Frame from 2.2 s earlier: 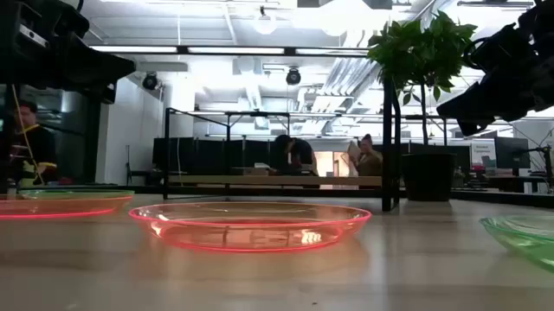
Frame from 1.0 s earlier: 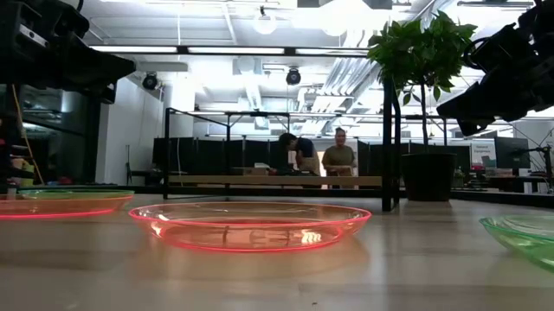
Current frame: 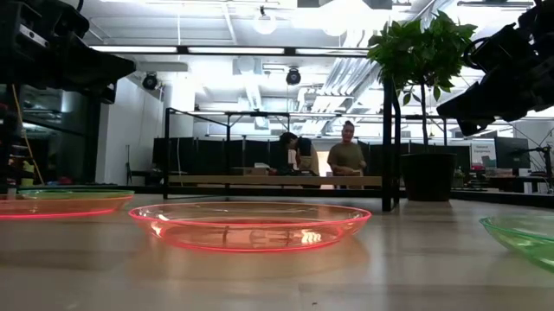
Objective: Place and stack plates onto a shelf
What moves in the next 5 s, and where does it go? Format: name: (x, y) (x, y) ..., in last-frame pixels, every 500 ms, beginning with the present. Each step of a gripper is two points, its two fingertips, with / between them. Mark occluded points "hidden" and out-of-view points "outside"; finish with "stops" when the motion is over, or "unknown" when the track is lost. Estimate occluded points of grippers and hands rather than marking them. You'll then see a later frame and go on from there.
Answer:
robot's right gripper: (439, 111)/(439, 111) (439, 111)/(439, 111) (439, 111)/(439, 111) (436, 102)/(436, 102) (459, 9)/(459, 9) (530, 23)/(522, 57) outside outside outside outside outside

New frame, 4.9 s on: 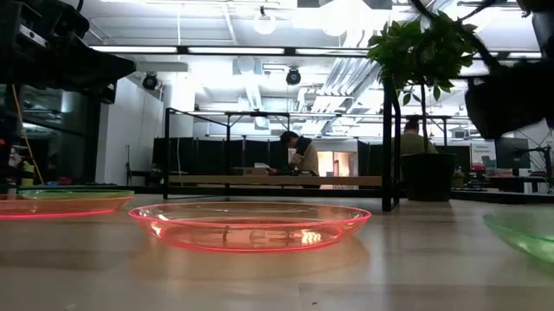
translucent green plate: (537, 238) (528, 252) (528, 252) (528, 252) (527, 246) (524, 215) (519, 219) (512, 247) (509, 257) (509, 257) (502, 253)
robot's right gripper: outside outside outside (552, 164)/(546, 204) outside outside (519, 188)/(519, 188) (502, 135)/(502, 135) (542, 93)/(542, 93) (552, 171)/(550, 198) outside

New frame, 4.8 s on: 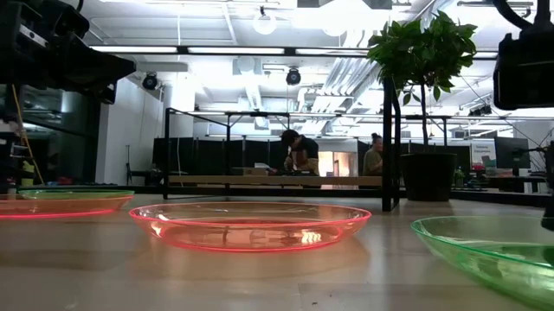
translucent green plate: (509, 257) (493, 246) (476, 235) (489, 7) hidden hidden hidden (338, 149) (337, 163) (337, 171) (337, 171)
robot's right gripper: outside/(552, 226) outside (512, 185)/(512, 185) (446, 3)/(446, 3) outside (350, 76)/(350, 76) (348, 121)/(348, 121) (351, 129)/(351, 129) (352, 130)/(358, 131) (351, 55)/(356, 67) outside/(409, 17)

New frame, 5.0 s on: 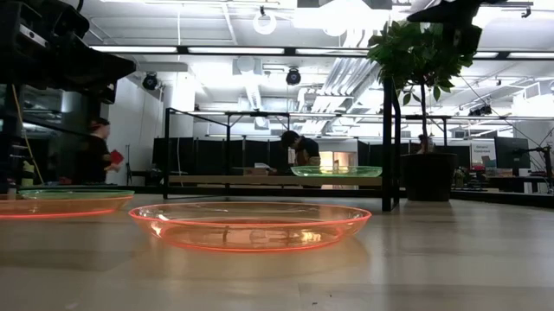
robot's right gripper: outside/(409, 17) outside outside outside outside outside outside outside outside outside outside

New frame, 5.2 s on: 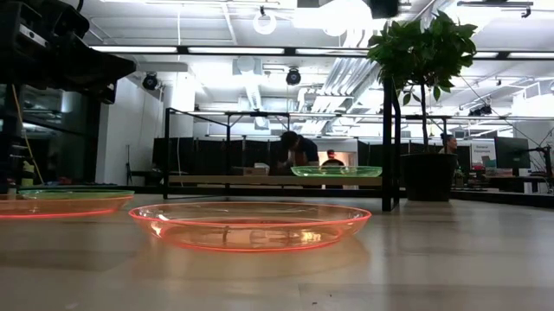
translucent orange plate: hidden (235, 62) (237, 155) (239, 161) (237, 167) stops
robot's left gripper: (135, 69)/(135, 69) (135, 69)/(135, 69) (135, 69)/(135, 69) (135, 69)/(135, 69) (135, 69)/(135, 69) (135, 69)/(135, 69) (136, 66)/(136, 66) (132, 5)/(132, 5) (163, 24)/(163, 23) (160, 125)/(149, 116) (151, 184)/(126, 182)
robot's right gripper: outside (274, 64)/(274, 64) (271, 140)/(271, 140) (271, 141)/(272, 142) (269, 93)/(281, 105) (347, 2)/(355, 24) outside outside outside outside outside

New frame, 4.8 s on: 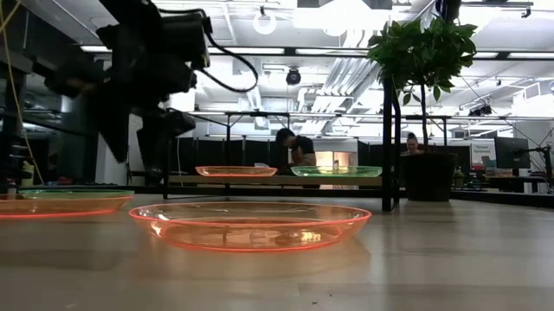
translucent orange plate: (52, 206) (52, 206) (52, 206) (88, 191) (246, 92) (240, 132) (240, 149) (239, 152) (237, 164) (236, 169) (236, 169)
robot's left gripper: (149, 169)/(125, 164) (136, 204)/(109, 201) (124, 211)/(112, 210) (151, 166)/(151, 166) (235, 82)/(235, 82) (220, 111)/(220, 111) (222, 129)/(222, 129) (222, 129)/(223, 129) (223, 121)/(228, 120) (245, 20)/(246, 6) (205, 128)/(205, 128)
robot's right gripper: outside outside outside outside outside outside/(389, 2) outside/(389, 4) stops

